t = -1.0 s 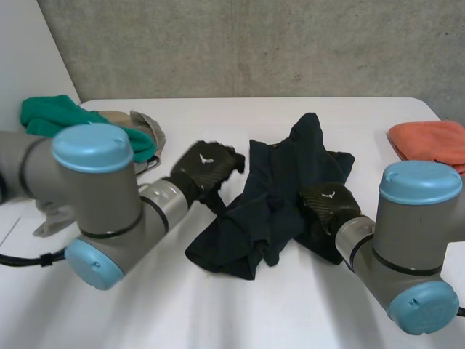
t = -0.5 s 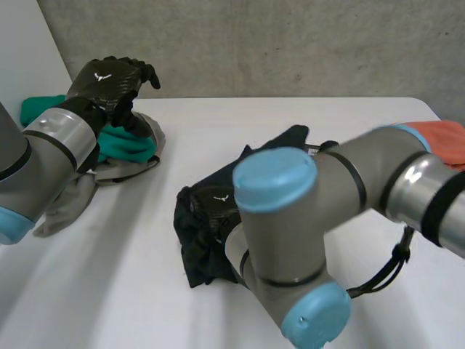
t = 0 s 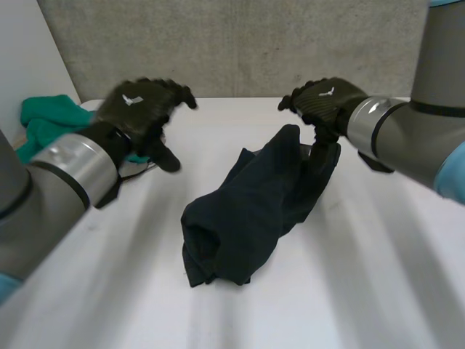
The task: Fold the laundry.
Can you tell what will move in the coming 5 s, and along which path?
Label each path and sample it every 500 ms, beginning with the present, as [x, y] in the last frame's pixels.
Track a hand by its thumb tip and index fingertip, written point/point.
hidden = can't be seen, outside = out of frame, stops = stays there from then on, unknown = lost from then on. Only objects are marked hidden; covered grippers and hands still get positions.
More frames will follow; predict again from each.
black shorts: [256, 205] [256, 207] [245, 65] [242, 145] [241, 179] [241, 178] [247, 184] [253, 211] [256, 244] stops
left robot hand: [175, 167]/[194, 108] [240, 254]/[250, 208] outside [164, 196]/[178, 173] [167, 231]/[183, 196] [160, 237]/[176, 207] [151, 234]/[173, 205] [152, 244]/[185, 206] [179, 231]/[214, 188] [209, 187]/[232, 162] [195, 194]/[218, 176]
right robot hand: [315, 167]/[280, 108] [294, 172]/[265, 142] outside [325, 207]/[308, 182] [346, 238]/[321, 203] [335, 234]/[311, 204] [344, 237]/[318, 211] [358, 263]/[328, 236] [362, 292]/[329, 262] [360, 285]/[328, 254] [362, 283]/[330, 252]

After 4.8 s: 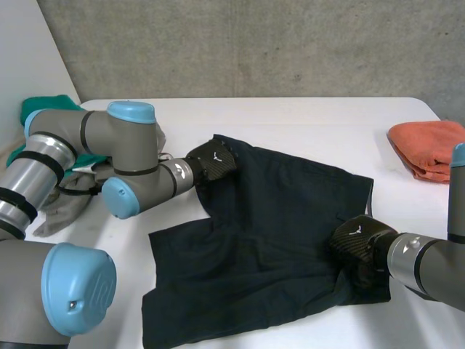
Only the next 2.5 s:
black shorts: [256, 246] [254, 246] [251, 238] [254, 229] [257, 226] [261, 224]
left robot hand: [211, 191]/[235, 170] [171, 197]/[193, 185] [154, 189]/[174, 155] [176, 311]/[203, 266] [213, 339]/[237, 300] [173, 275]/[205, 240]
right robot hand: [363, 283]/[332, 252] [360, 283]/[327, 252] [355, 270]/[323, 235] [351, 234]/[333, 203] [354, 220]/[342, 192] [370, 257]/[343, 224]

